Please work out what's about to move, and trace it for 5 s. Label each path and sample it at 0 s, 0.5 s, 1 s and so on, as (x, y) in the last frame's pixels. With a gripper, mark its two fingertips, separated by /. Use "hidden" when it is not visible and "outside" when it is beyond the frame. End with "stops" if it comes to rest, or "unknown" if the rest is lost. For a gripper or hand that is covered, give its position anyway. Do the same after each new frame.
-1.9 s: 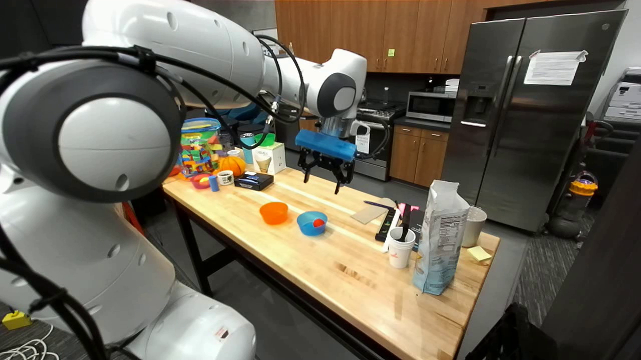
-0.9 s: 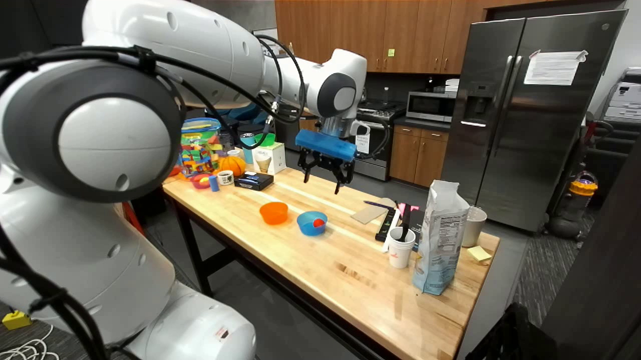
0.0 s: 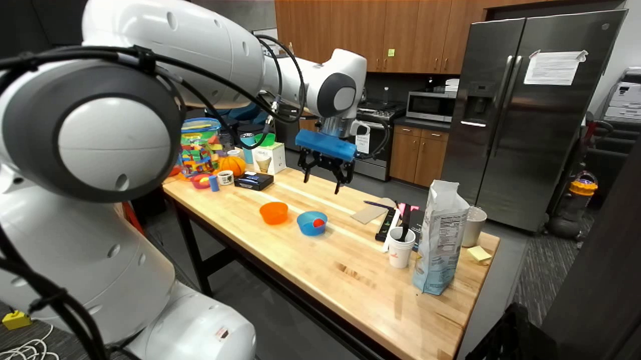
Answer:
gripper: (336, 194)/(308, 184) (336, 194)/(308, 184) (336, 194)/(308, 184) (339, 187)/(311, 180) (352, 176)/(325, 172) (346, 180)/(321, 172) (341, 188)/(316, 179) (336, 193)/(313, 185) (346, 187)/(322, 185) (351, 171)/(327, 172) (348, 175)/(325, 175)

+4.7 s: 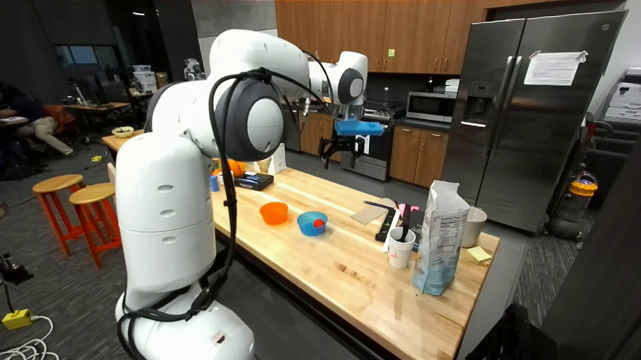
gripper: (351, 169)/(327, 170) (345, 182)/(323, 182) (337, 181)/(317, 181) (322, 180)/(305, 179) (317, 187)/(301, 186) (325, 196)/(309, 195) (332, 190)/(315, 191) (332, 192)/(315, 193) (325, 199)/(311, 201) (324, 197)/(316, 199) (319, 198)/(315, 200)

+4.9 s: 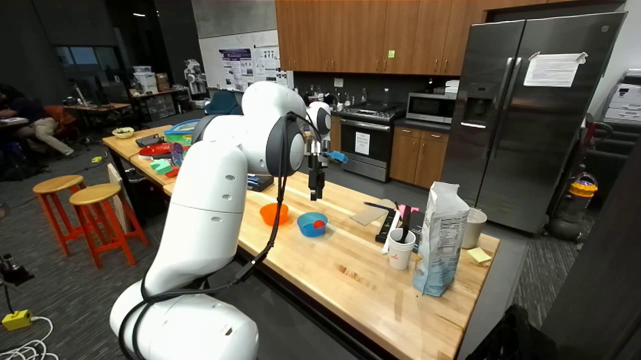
gripper: (319, 199)/(314, 201) (319, 197)/(316, 199) (313, 198)/(308, 202) (309, 199)/(305, 203) (312, 200)/(309, 205) (319, 201)/(320, 206) (323, 206)/(328, 210) (325, 201)/(329, 205) (327, 193)/(328, 198) (312, 196)/(313, 200) (304, 201)/(306, 204)

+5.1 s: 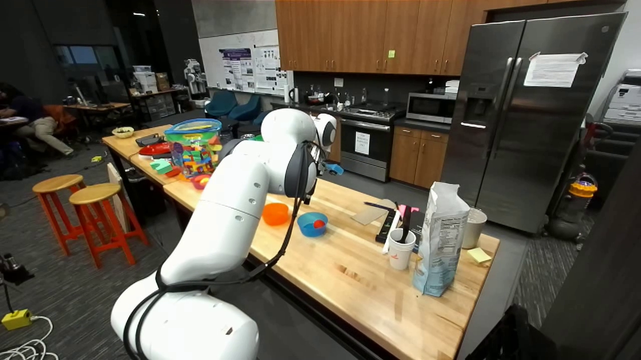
gripper: (304, 201)/(306, 205) (306, 208)/(309, 210) (313, 210)/(318, 213) (315, 209)/(321, 212) (314, 208)/(318, 210) (314, 208)/(318, 211) (314, 211)/(320, 212) (316, 209)/(322, 210) (318, 208)/(325, 210) (310, 211)/(320, 213) (300, 212)/(312, 215)

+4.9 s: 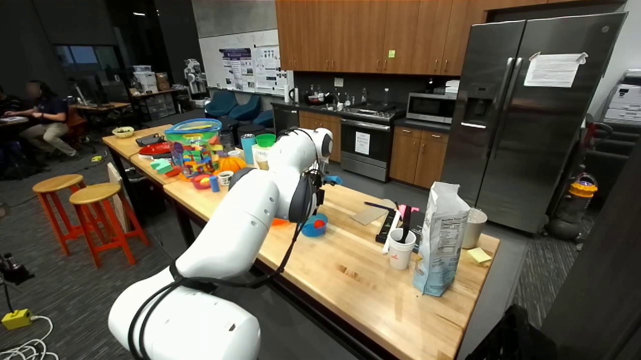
blue bowl: (312, 223) (312, 223) (312, 223) (313, 224) (315, 222) (322, 216) (320, 211) (311, 203) (305, 198) (301, 194) (307, 192)
red toy strawberry: (319, 223) (319, 223) (319, 223) (319, 223) (321, 220) (328, 214) (323, 211) (313, 206) hidden hidden hidden
gripper: (301, 212)/(313, 215) (297, 215)/(309, 217) (296, 218)/(308, 221) (299, 222)/(305, 223) (306, 219)/(307, 220) (313, 214)/(313, 214) (311, 207)/(311, 207) (302, 202)/(302, 202) (286, 197)/(287, 197) (287, 193)/(288, 193) (294, 191)/(295, 191)

